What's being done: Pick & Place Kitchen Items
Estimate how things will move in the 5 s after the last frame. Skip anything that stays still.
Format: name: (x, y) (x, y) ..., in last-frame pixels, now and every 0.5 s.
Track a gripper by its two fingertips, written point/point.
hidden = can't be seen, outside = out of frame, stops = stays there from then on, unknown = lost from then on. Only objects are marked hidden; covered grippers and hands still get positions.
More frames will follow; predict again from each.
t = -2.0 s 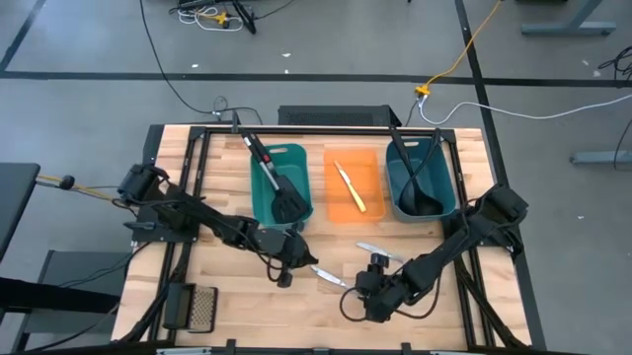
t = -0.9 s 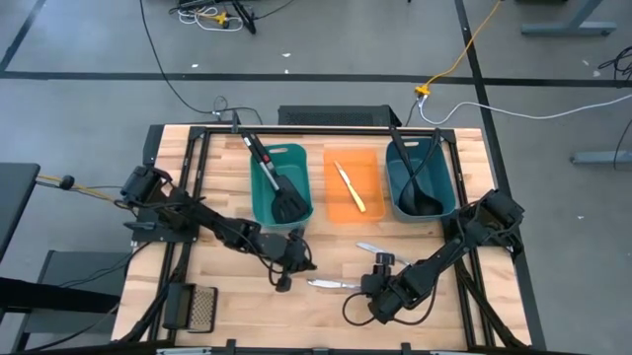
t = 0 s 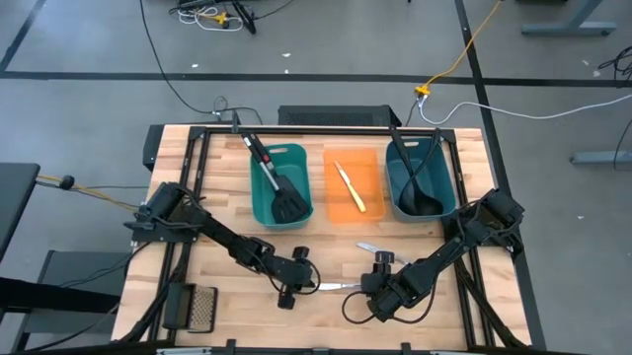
silver table knife: (345, 286) (345, 286) (346, 286) (345, 285) (345, 283) (345, 283) (345, 282) (346, 282) (346, 280) (348, 277) (350, 272)
robot's right gripper: (371, 290)/(371, 276) (371, 291)/(371, 276) (374, 293)/(374, 279) (375, 288)/(374, 274) (376, 286)/(375, 277) (378, 283)/(378, 277) stops

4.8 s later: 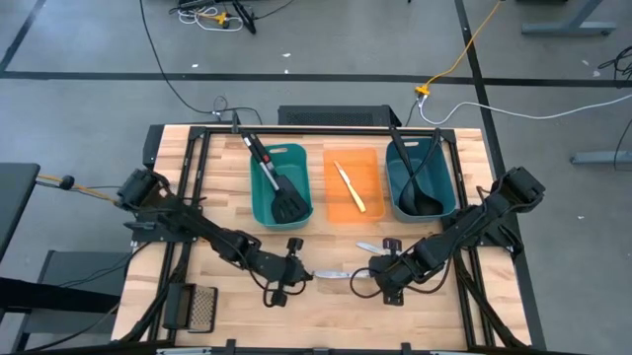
silver table knife: (351, 274) (349, 269) (359, 250) (375, 221) (376, 199) (366, 180) (358, 170) (353, 176) (350, 181) stops
robot's left gripper: (313, 279)/(312, 280) (291, 263)/(291, 263) (266, 223)/(266, 223) stops
robot's right gripper: (377, 279)/(377, 273) (374, 277)/(374, 271) (381, 254)/(379, 247) (392, 227)/(391, 221) (390, 209)/(391, 204) (390, 189)/(393, 185) (375, 186)/(378, 182) (367, 194)/(370, 191) (364, 200)/(367, 197) (358, 197)/(368, 187) (351, 182)/(354, 175)

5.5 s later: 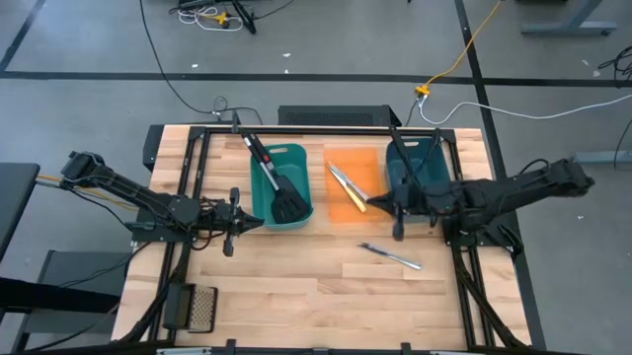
silver table knife: (389, 255) (389, 255) (389, 255) (389, 255) (389, 255) (388, 255) (379, 264) (360, 280) (351, 284) stops
robot's left gripper: (264, 222)/(264, 224) (264, 222)/(264, 224) (264, 222)/(264, 223) (264, 222)/(264, 223) (264, 222)/(264, 223) (264, 222)/(264, 223) (264, 222)/(264, 223) (264, 221)/(264, 223) (264, 228)/(263, 229) (306, 255)/(306, 255) (324, 273)/(324, 273)
robot's right gripper: (367, 200)/(367, 200) (374, 236)/(374, 236) (384, 258)/(384, 257) (392, 265)/(394, 259) (397, 266)/(401, 257) (399, 265)/(402, 256) (390, 267)/(391, 263) (368, 285)/(368, 282) (359, 283)/(359, 280) stops

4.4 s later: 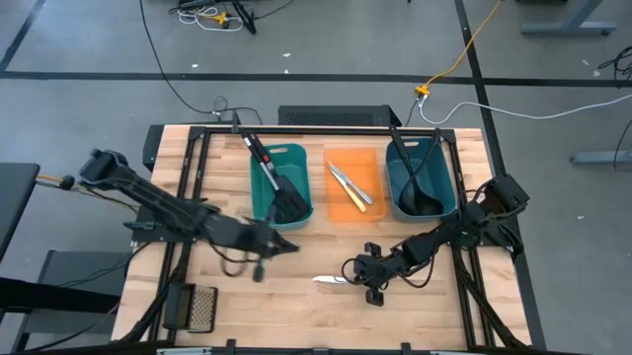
silver table knife: (349, 281) (349, 281) (349, 280) (349, 280) (349, 279) (349, 279) (350, 279) (353, 277) (356, 272) (359, 268) (357, 273)
robot's left gripper: (296, 248)/(296, 248) (323, 271)/(323, 271) (325, 278)/(325, 278) (323, 278)/(323, 278) (321, 278)/(321, 278) (322, 279)/(322, 279) (322, 280)/(322, 280) (322, 280)/(322, 280) (323, 280)/(323, 280) (319, 284)/(319, 287) (302, 266)/(302, 267)
robot's right gripper: (358, 280)/(358, 278) (357, 280)/(357, 278) (357, 280)/(357, 278) (357, 280)/(357, 278) (360, 280)/(360, 274) (382, 287)/(382, 275) (382, 284)/(382, 272) (383, 283)/(383, 274) (384, 280)/(384, 275) stops

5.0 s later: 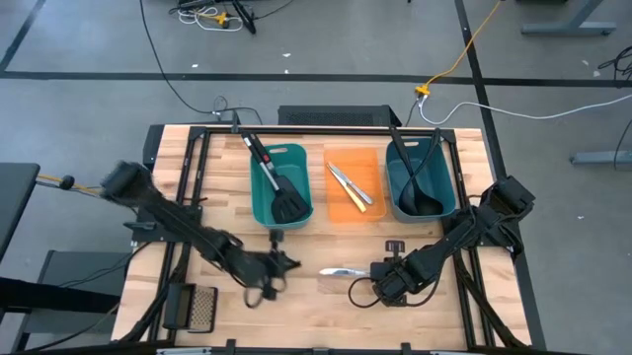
silver table knife: (357, 273) (374, 250) (392, 227) (408, 207) (418, 188) (422, 158) (411, 134) (380, 136) (367, 159) (357, 175) (354, 179)
robot's left gripper: (302, 266)/(302, 267) (266, 222)/(266, 223) stops
robot's right gripper: (385, 277)/(384, 272) (376, 278)/(376, 272) (379, 251)/(378, 245) (412, 215)/(411, 209) (412, 209)/(412, 203) (425, 172)/(427, 168) (418, 160)/(421, 155) (406, 162)/(410, 158) (385, 184)/(389, 181) (369, 187)/(373, 184) (363, 195)/(367, 192)

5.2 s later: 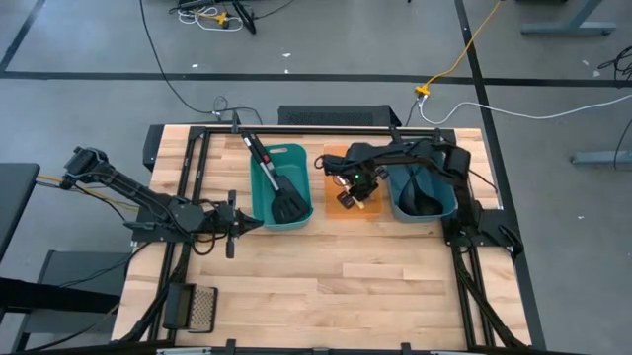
robot's left gripper: (264, 223)/(264, 224) (264, 223)/(264, 224) (264, 222)/(264, 223) (261, 197)/(261, 198) (253, 194)/(253, 194) (250, 206)/(250, 206) (246, 206)/(246, 206) stops
robot's right gripper: (363, 199)/(367, 196) (366, 193)/(373, 186) (349, 173)/(353, 161) (387, 168)/(387, 166) (403, 180)/(403, 180) (397, 190)/(397, 189) (397, 186)/(397, 186) (397, 201)/(397, 201) stops

